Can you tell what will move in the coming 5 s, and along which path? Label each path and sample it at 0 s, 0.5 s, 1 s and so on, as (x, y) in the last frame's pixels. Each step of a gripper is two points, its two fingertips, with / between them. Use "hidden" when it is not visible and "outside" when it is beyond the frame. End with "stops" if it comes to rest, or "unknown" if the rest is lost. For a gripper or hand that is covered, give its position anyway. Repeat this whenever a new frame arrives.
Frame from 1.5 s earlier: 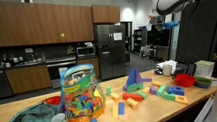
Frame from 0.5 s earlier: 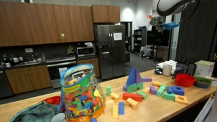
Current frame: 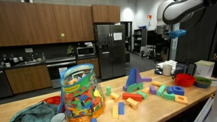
gripper: (165, 55)/(159, 59) (166, 70)/(163, 76) (164, 71)/(161, 77) (164, 74)/(161, 80) (164, 74)/(161, 80) (163, 73)/(160, 79) (160, 78)/(158, 85) (158, 87)/(156, 94) (157, 90)/(155, 97) (156, 92)/(155, 96) (155, 96)/(155, 96)

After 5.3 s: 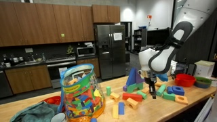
gripper: (154, 98)/(154, 98) (153, 100)/(153, 100) (150, 99)/(150, 99) (148, 96)/(148, 96) (147, 96)/(147, 96) (146, 94)/(146, 94) (146, 93)/(146, 94) (146, 93)/(146, 94) (146, 93)/(146, 94) (147, 91)/(146, 95) (145, 86)/(144, 91)

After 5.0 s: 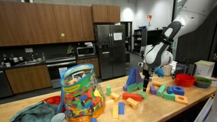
gripper: (145, 86)/(144, 91) (145, 83)/(143, 88) (145, 83)/(143, 88) (145, 83)/(143, 88) (145, 84)/(144, 88) (148, 81)/(146, 85) (152, 82)/(151, 86) (154, 86)/(155, 90) (156, 87)/(159, 91) (158, 86)/(162, 91) (162, 85)/(166, 90)

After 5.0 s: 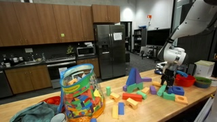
gripper: (162, 85)/(166, 90) (164, 85)/(170, 89) (164, 85)/(172, 89) (163, 85)/(171, 88) (163, 85)/(171, 89) (163, 84)/(172, 88) (166, 84)/(175, 88) (169, 85)/(180, 88) (169, 86)/(181, 89) stops

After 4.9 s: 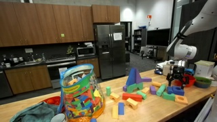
gripper: (170, 86)/(181, 89) (169, 87)/(181, 90) (166, 86)/(178, 89) (164, 86)/(177, 88) (164, 87)/(177, 90) (161, 87)/(173, 90) (160, 89)/(172, 92) (160, 90)/(171, 93) (159, 88)/(171, 92) (158, 87)/(169, 91) (157, 86)/(168, 90)

